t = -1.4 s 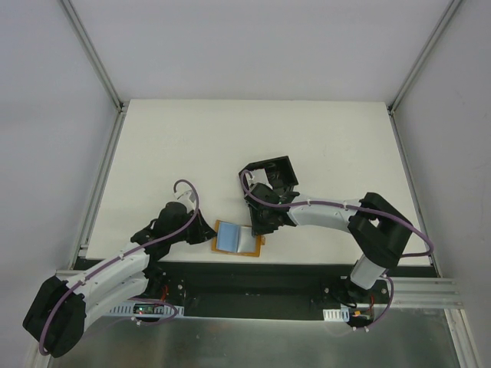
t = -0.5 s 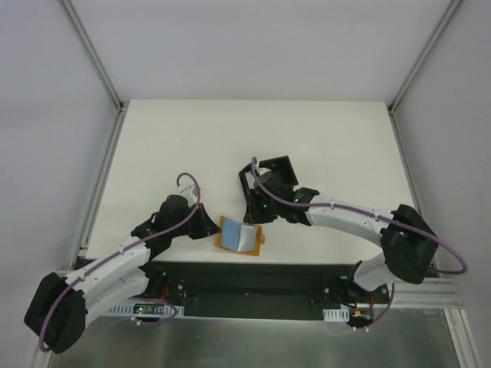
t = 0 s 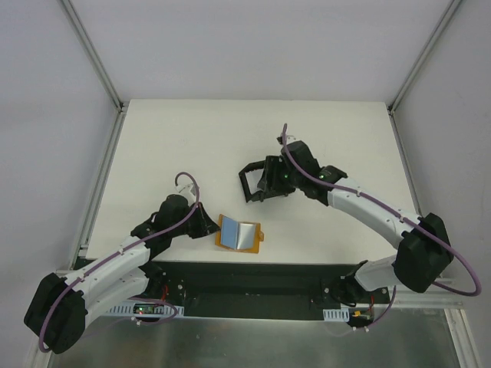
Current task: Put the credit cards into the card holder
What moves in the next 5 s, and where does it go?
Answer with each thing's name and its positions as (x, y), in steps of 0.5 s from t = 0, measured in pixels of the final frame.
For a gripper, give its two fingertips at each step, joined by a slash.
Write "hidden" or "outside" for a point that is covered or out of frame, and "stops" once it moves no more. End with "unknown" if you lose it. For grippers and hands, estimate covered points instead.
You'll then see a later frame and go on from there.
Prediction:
black card tray with white cards: (268, 179) (267, 179) (267, 180) (267, 181) (265, 180) (265, 180) (263, 180) (261, 181) stops
gold credit card: hidden hidden hidden hidden hidden hidden hidden hidden (265, 170) (267, 168) (251, 199)
robot's right gripper: (259, 185)/(272, 185) (258, 172)/(275, 172) (254, 178)/(270, 178) (253, 177)/(265, 177) (257, 178)/(264, 178) (258, 176)/(264, 177) (262, 175)/(263, 175) (267, 174)/(267, 174) (268, 168)/(268, 168) (272, 163)/(272, 163) (247, 202)/(247, 202)

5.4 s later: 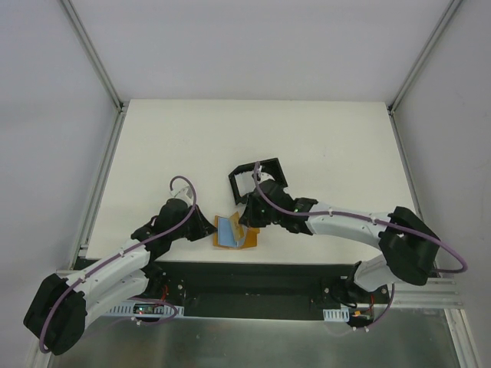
robot's right gripper: (240, 221)/(240, 221) (241, 227)/(241, 227) (238, 228)/(238, 228) (240, 226)/(240, 226) (240, 226)/(240, 226) (237, 227)/(238, 227) (237, 228)/(237, 228) (245, 229)/(245, 229) (242, 229)/(242, 229) (243, 231)/(243, 231) (236, 231)/(236, 231)

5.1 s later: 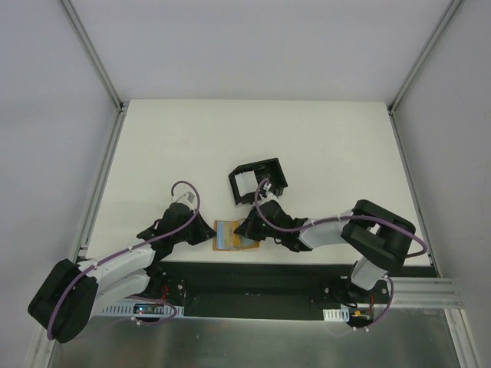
robot's right gripper: (235, 231)/(235, 231) (238, 232)/(243, 233) (232, 232)/(237, 233) (231, 235)/(235, 235) (227, 236)/(230, 237) (233, 235)/(237, 236) (231, 239)/(236, 239) (230, 241)/(234, 241) (231, 240)/(235, 240) (243, 236)/(246, 236) (251, 231)/(254, 230)

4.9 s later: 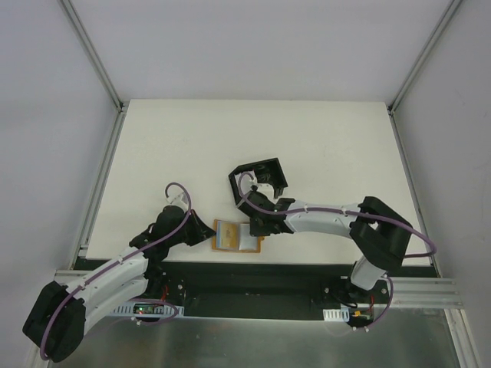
orange card holder with clear sleeves: (237, 236) (238, 237) (238, 234) (251, 240) (253, 243) (245, 243) (238, 242) stops
robot's left gripper: (215, 232)/(215, 232) (217, 233)/(217, 232) (220, 225)/(220, 225) (240, 230)/(240, 230) (239, 233)/(239, 233) (225, 233)/(225, 232) (214, 241)/(214, 241) stops
robot's right gripper: (254, 231)/(255, 231) (223, 229)/(230, 228) (241, 234)/(245, 234) (260, 240)/(261, 240) (271, 243)/(273, 243) (270, 243)/(271, 243) (261, 239)/(263, 238) (250, 229)/(256, 229) (244, 234)/(251, 234) (245, 236)/(252, 236) (246, 238)/(254, 238)

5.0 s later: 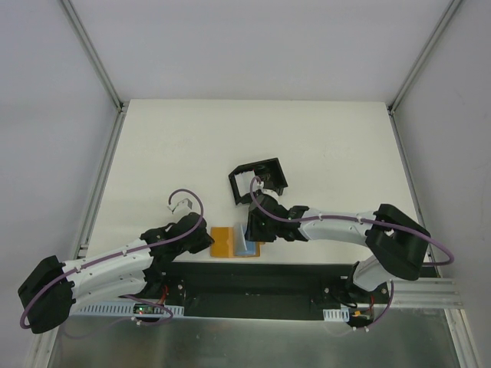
orange card holder with clear sleeves: (236, 241) (236, 241) (235, 241) (236, 238) (238, 235) (240, 231) stops
gold credit card: hidden hidden (242, 241) (244, 238) (246, 234) (248, 230) stops
robot's left gripper: (212, 239)/(213, 239) (212, 240)/(212, 240) (212, 240)/(212, 240) (211, 234)/(211, 234) (216, 230)/(216, 230) (218, 226)/(218, 226) stops
robot's right gripper: (246, 238)/(253, 238) (239, 239)/(246, 239) (218, 237)/(225, 237) (235, 208)/(243, 208) (246, 175)/(262, 175) (244, 179)/(260, 178) (242, 182)/(258, 181) (244, 182)/(256, 182) (246, 181)/(255, 181) (249, 179)/(253, 179) (250, 177)/(253, 177)

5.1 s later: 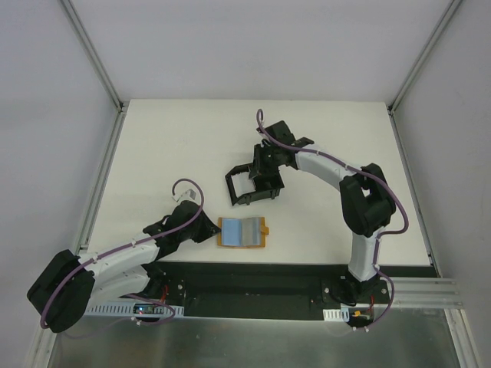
gold credit card: (252, 178) (253, 175) (260, 170) (251, 215) (249, 224) (246, 234) (247, 236) (247, 237) (246, 236) (243, 237) (237, 238)
robot's right gripper: (251, 177)/(253, 177) (256, 173)/(256, 173) (264, 158)/(264, 158) (254, 216)/(254, 216) (251, 229)/(251, 229) (249, 233)/(249, 233) (252, 234)/(252, 234) (250, 236)/(250, 236) (251, 235)/(251, 235) (246, 236)/(246, 236) (239, 236)/(239, 236)

